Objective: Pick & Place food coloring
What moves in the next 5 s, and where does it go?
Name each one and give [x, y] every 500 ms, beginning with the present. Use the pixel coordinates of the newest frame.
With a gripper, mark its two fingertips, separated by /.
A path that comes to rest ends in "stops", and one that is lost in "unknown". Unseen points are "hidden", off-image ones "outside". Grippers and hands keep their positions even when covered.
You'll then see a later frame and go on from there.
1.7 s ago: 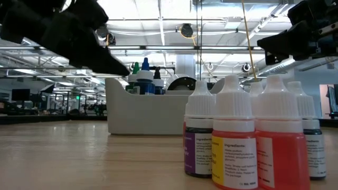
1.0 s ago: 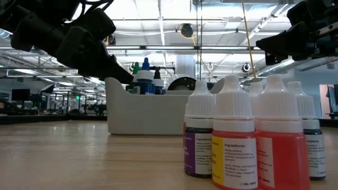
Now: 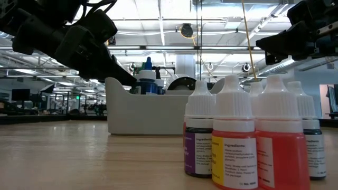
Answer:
robot's left gripper: [138, 85]/[137, 84] [134, 81]/[133, 81] [129, 71]/[129, 71] [117, 88]/[117, 88] [119, 75]/[119, 75] [120, 66]/[120, 66] [118, 54]/[117, 53] [110, 43]/[109, 42] [105, 58]/[103, 59] [103, 62]/[101, 64] [103, 64]/[101, 65]
robot's right gripper: [259, 52]/[259, 52] [258, 49]/[258, 49] [231, 40]/[231, 40] [200, 69]/[200, 69] [182, 90]/[182, 90] [175, 62]/[174, 63] [165, 56]/[166, 62] [157, 45]/[159, 53] [149, 34]/[146, 38] [157, 48]/[148, 47] [149, 54]/[141, 50]

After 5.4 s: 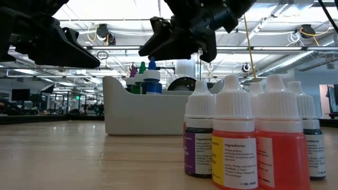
robot's left gripper: [102, 65]/[100, 66] [102, 64]/[100, 65] [119, 45]/[117, 46] [141, 12]/[136, 12] [166, 46]/[147, 52] [160, 58]/[140, 63] [160, 60]/[137, 64] [158, 75]/[136, 79] [158, 79]/[135, 83] [158, 83]/[134, 86] [155, 84]/[138, 86]
robot's right gripper: [148, 63]/[141, 59] [145, 63]/[140, 59] [179, 27]/[179, 27] [224, 29]/[224, 29] [233, 28]/[233, 28] stops

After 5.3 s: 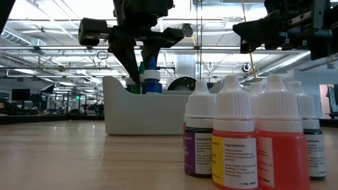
green food coloring bottle: [140, 95] [140, 95] [137, 94] [132, 93] [128, 92] stops
robot's left gripper: [153, 84]/[140, 85] [152, 84]/[140, 86] [146, 85]/[134, 86] [134, 85]/[124, 86] [140, 76]/[130, 77] [135, 58]/[124, 57] [135, 64]/[112, 62] [126, 64]/[105, 62] [102, 63]/[83, 60] [108, 28]/[95, 23] [122, 54]/[111, 51]

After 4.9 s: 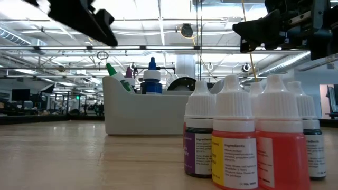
robot's left gripper: [120, 48]/[109, 44] [123, 75]/[111, 74] [125, 79]/[115, 80] [131, 86]/[121, 87] [120, 92]/[118, 92] [135, 61]/[135, 61] [116, 41]/[115, 41] [96, 55]/[94, 55] [88, 53]/[87, 53] [93, 54]/[88, 53] [88, 51]/[84, 51]
robot's right gripper: [233, 30]/[233, 30] [233, 30]/[233, 30] [233, 30]/[233, 30] [233, 30]/[233, 30] [233, 30]/[233, 30] [233, 31]/[233, 31] [224, 47]/[224, 47] [185, 86]/[179, 85] [180, 97]/[175, 95] [174, 119]/[171, 116] [176, 136]/[172, 131]

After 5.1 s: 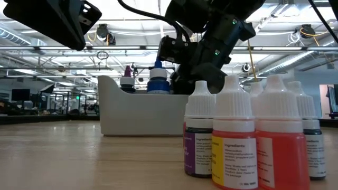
green food coloring bottle: hidden hidden [157, 68] [162, 8] hidden hidden hidden [175, 1] [175, 2] [175, 5] [175, 6]
robot's left gripper: [88, 51]/[83, 51] [88, 51]/[83, 50] [95, 39]/[91, 38] outside outside outside outside outside outside outside outside
robot's right gripper: [176, 133]/[174, 129] [171, 114]/[170, 111] [167, 78]/[166, 76] [177, 0]/[175, 2] outside outside outside [183, 8]/[180, 12] [185, 26]/[183, 29] [184, 22]/[182, 25] [185, 23]/[183, 27]

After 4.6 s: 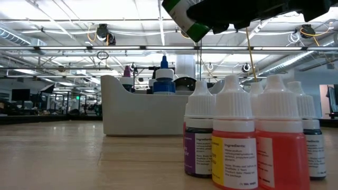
green food coloring bottle: [175, 6] [175, 6] [164, 11] [148, 26] [140, 22] [125, 37] [123, 61] [122, 75] [123, 82] [124, 89] [118, 91]
robot's left gripper: outside outside outside [143, 22]/[135, 22] [137, 15]/[128, 13] [126, 30]/[116, 28] [120, 56]/[107, 54] [124, 60]/[112, 58] [123, 76]/[111, 75] [125, 83]/[113, 82] [121, 92]/[103, 92]
robot's right gripper: [185, 22]/[182, 26] [185, 23]/[183, 27] [188, 16]/[182, 22] [203, 34]/[194, 37] [215, 46]/[204, 45] [211, 52]/[202, 50] [208, 58]/[200, 53] [209, 61]/[201, 56] stops

